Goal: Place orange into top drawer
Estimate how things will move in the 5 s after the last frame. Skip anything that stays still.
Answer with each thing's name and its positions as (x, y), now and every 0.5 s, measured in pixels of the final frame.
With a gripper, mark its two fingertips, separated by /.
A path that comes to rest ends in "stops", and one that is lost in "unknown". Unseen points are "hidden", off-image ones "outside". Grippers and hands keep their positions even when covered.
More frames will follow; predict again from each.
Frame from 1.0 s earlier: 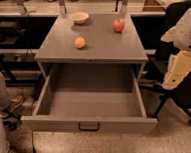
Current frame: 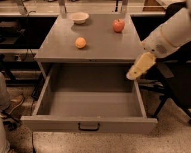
orange: (80, 43) (80, 43) (80, 43) (80, 43) (80, 43) (80, 43) (80, 43) (80, 43) (81, 43) (84, 42) (94, 46)
robot gripper with yellow fingers: (130, 77)/(141, 44) (116, 69)/(133, 42) (115, 67)/(132, 40) (108, 61)/(125, 38) (93, 53)/(108, 34) (81, 47)/(95, 32) (77, 48)/(89, 33) (74, 48)/(84, 35) (74, 47)/(79, 40) (79, 46)/(83, 39) (89, 50)/(93, 43)

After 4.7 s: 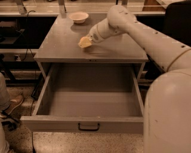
orange: (85, 42) (99, 49) (112, 56) (112, 60) (111, 65) (108, 73) (98, 81) (87, 86) (80, 88) (75, 91) (74, 92)
robot gripper with yellow fingers: (80, 45)/(84, 39) (93, 52)/(97, 45) (107, 59)/(110, 51) (107, 65)/(110, 56) (105, 70)/(109, 61) (102, 78)/(105, 69) (92, 85)/(95, 77) (81, 90)/(85, 82) (74, 92)/(78, 85) (70, 94)/(73, 88) (69, 95)/(73, 89)

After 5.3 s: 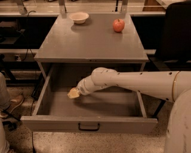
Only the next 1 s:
robot gripper with yellow fingers: (70, 96)/(73, 89) (71, 97)/(77, 88) (72, 100)/(82, 85)

